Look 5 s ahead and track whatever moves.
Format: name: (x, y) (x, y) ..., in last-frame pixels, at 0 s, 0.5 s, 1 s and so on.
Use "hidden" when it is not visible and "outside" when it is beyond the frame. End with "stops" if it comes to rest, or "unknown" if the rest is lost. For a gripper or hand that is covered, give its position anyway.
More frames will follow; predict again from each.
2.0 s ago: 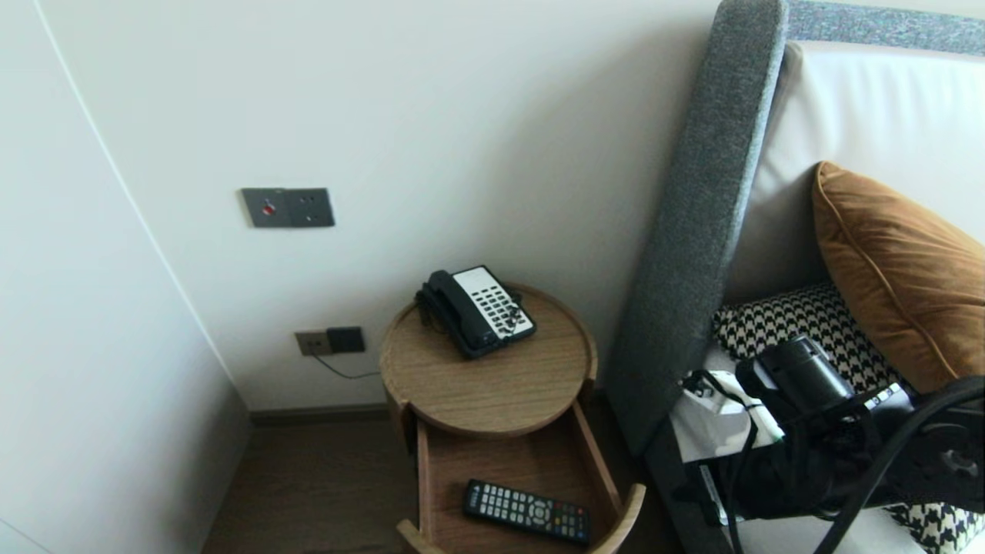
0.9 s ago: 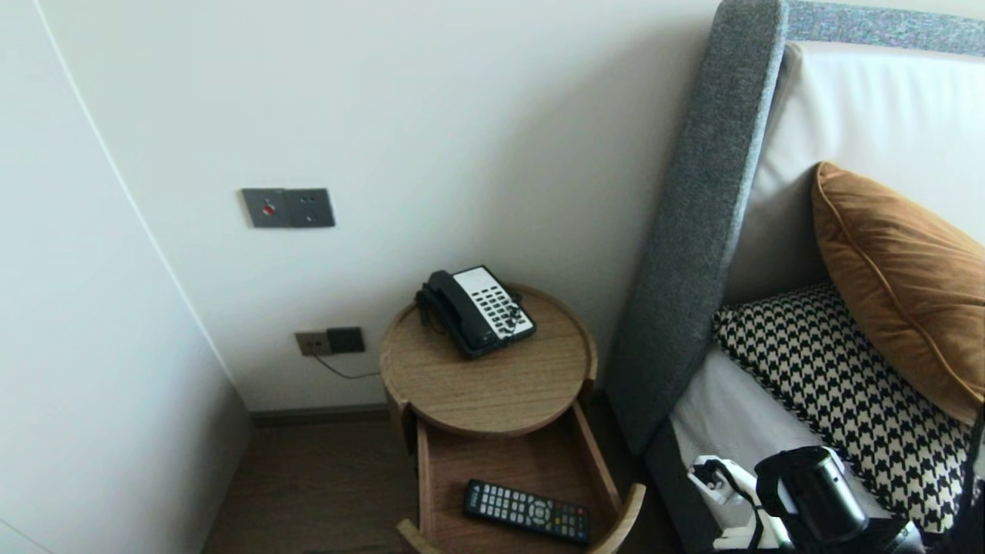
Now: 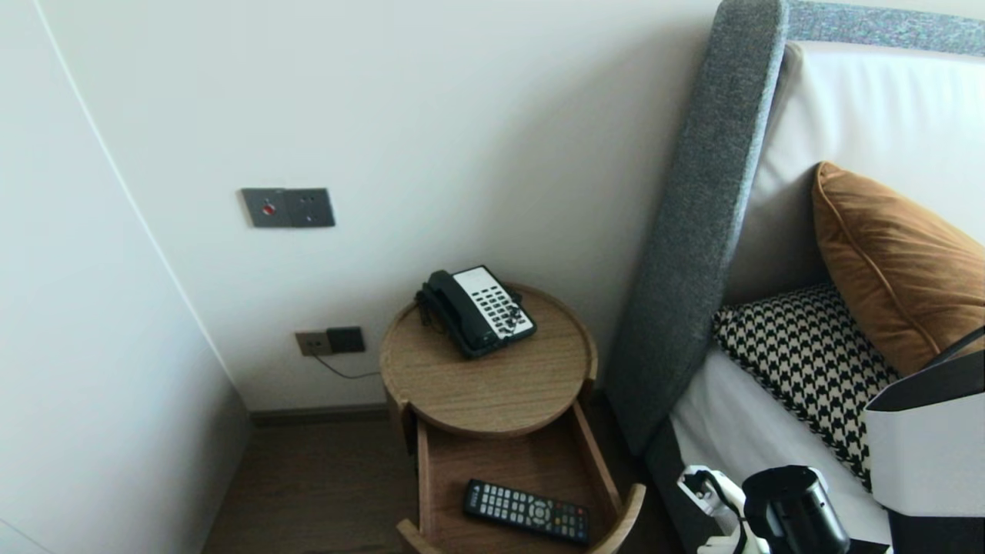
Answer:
round wooden nightstand drawer: (516, 505) (516, 505) (516, 505) (516, 505) (513, 496) (508, 479) (503, 463) (499, 447) (494, 432) (491, 422) (490, 418)
black remote control: (526, 511) (526, 511) (526, 511) (526, 511) (523, 499) (518, 478) (512, 457) (505, 440) (500, 426) hidden hidden
robot's right gripper: outside outside outside outside outside (609, 521) (604, 486) (598, 459) (590, 440) (583, 429) (580, 421)

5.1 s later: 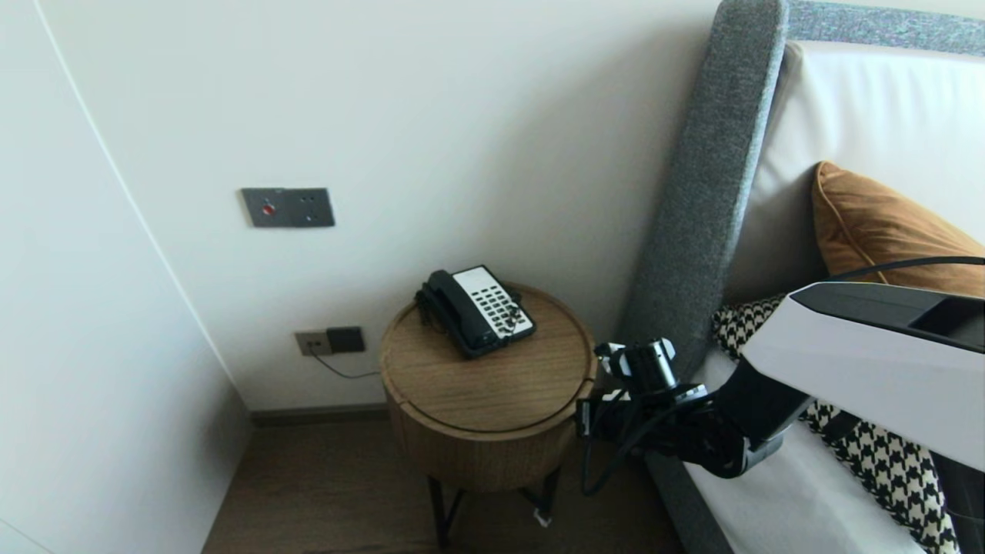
robot's right gripper: (579, 420) (600, 437) (663, 452) (716, 438) (776, 465) (848, 472) (924, 502) outside outside outside outside

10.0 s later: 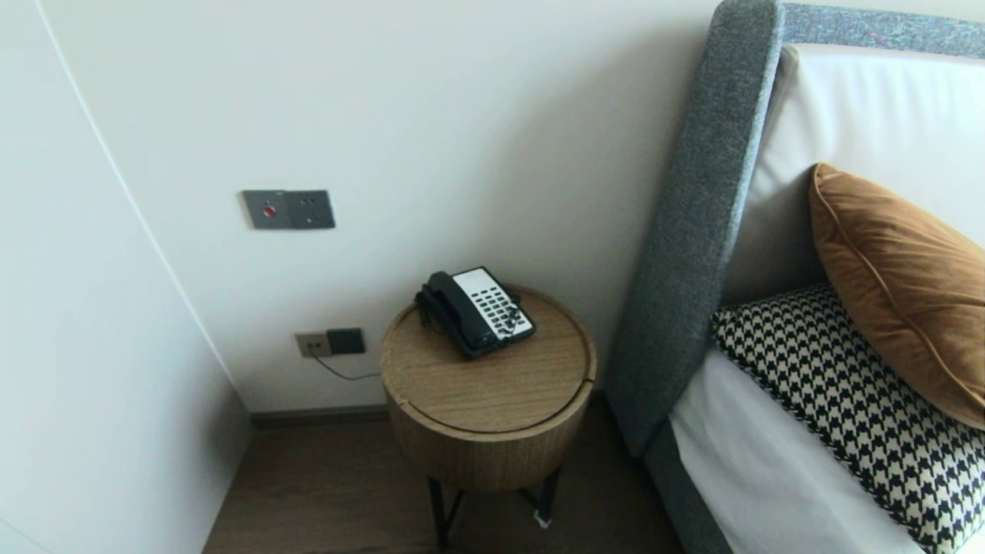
round wooden nightstand drawer: (489, 417) (489, 417) (489, 417) (489, 417) (489, 417) (489, 417) (489, 417) (489, 417) (489, 417) (497, 444) (505, 469)
robot's left gripper: outside (90, 397) (184, 389) (274, 362) (383, 386) (411, 402) (425, 399) (430, 408) (432, 417) (433, 431) (430, 464)

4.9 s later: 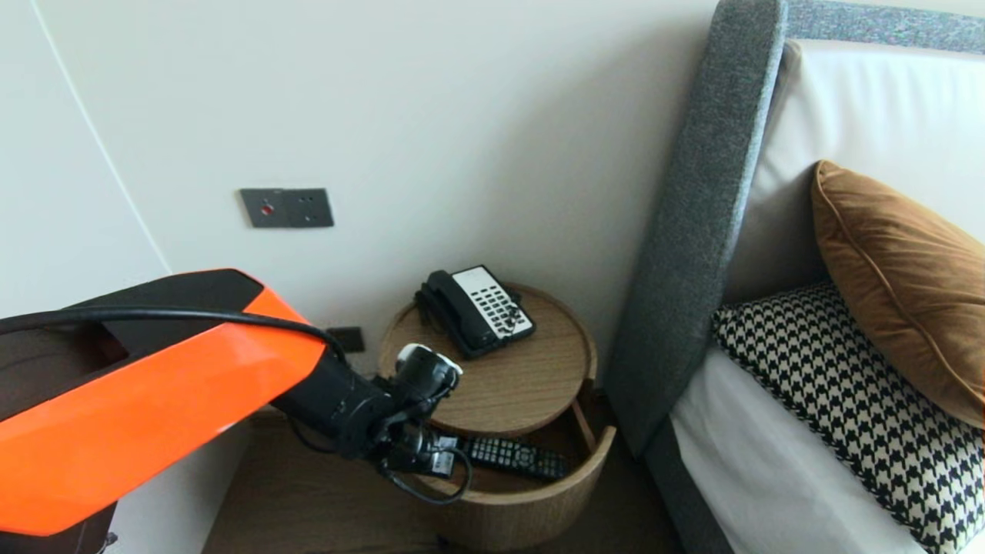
round wooden nightstand drawer: (503, 463) (509, 483) (516, 506) stops
black remote control: (511, 455) (518, 481) (525, 512) stops
robot's left gripper: (431, 458) (429, 486) (434, 527) (442, 523) (456, 433) (463, 394) (464, 427) (472, 444) (478, 457) stops

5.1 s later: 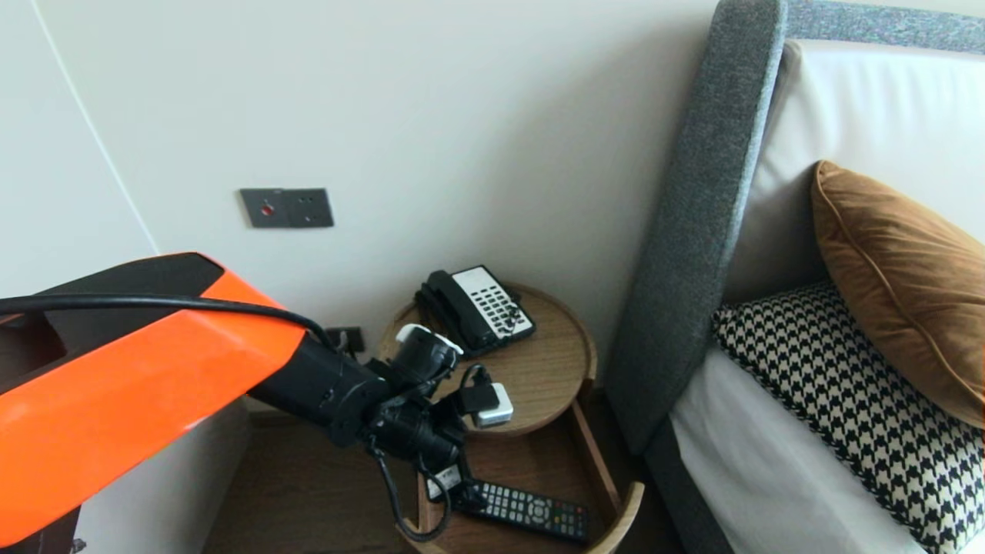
robot's left gripper: (471, 463) (460, 458) (470, 454) (477, 468) (488, 491) (493, 502) (505, 493) (514, 500) (521, 498) (517, 506) (515, 511)

